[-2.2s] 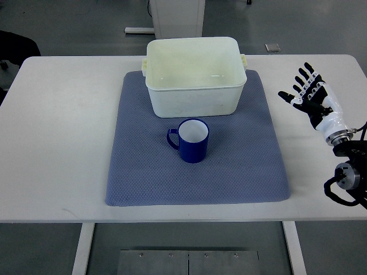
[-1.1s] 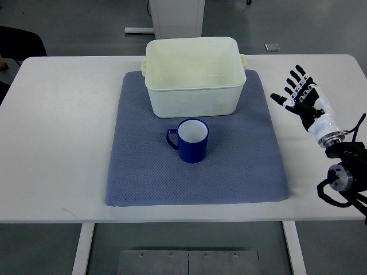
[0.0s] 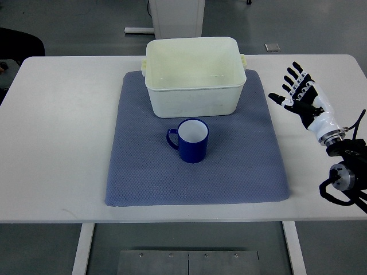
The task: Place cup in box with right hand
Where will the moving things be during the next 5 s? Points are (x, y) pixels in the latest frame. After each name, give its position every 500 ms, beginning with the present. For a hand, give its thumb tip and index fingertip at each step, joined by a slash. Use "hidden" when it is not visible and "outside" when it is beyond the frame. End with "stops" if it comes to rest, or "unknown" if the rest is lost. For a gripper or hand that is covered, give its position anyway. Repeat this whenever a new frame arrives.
right robot hand: (270, 95)/(294, 63) (283, 96)/(302, 58) (270, 114)/(281, 65) (258, 135)/(264, 83) (239, 146)/(244, 95) (219, 158)/(225, 106) (207, 160)/(216, 110) (199, 162)/(208, 113) (192, 159)/(203, 111) (185, 156)/(198, 108) (181, 153)/(192, 109)

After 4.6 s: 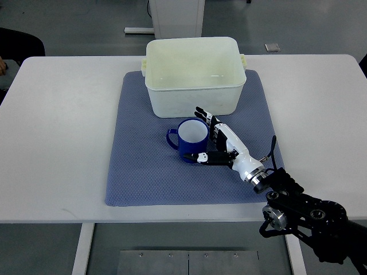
blue cup: (191, 140) (191, 140) (191, 140) (206, 134) (229, 126) (248, 101) (263, 67) (258, 48) (231, 44) (207, 45) (198, 50)
right robot hand: (183, 155)/(197, 108) (180, 152)/(191, 109) (176, 149)/(185, 111) (189, 141)/(196, 107) (213, 131)/(216, 100) (231, 106)/(234, 75) (245, 71)/(250, 38) (239, 53)/(243, 17) (212, 50)/(215, 14) (189, 50)/(191, 15) (179, 53)/(184, 23)

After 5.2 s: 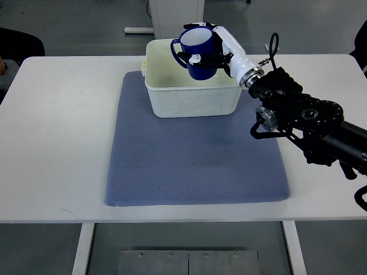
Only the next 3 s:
blue cup: (198, 52) (203, 52) (204, 52) (203, 76) (203, 91) stops
right robot hand: (178, 54)/(184, 26) (182, 52)/(191, 26) (183, 56)/(193, 25) (197, 49)/(217, 11) (231, 42)/(261, 2) (281, 48)/(317, 16) (297, 64)/(335, 36)

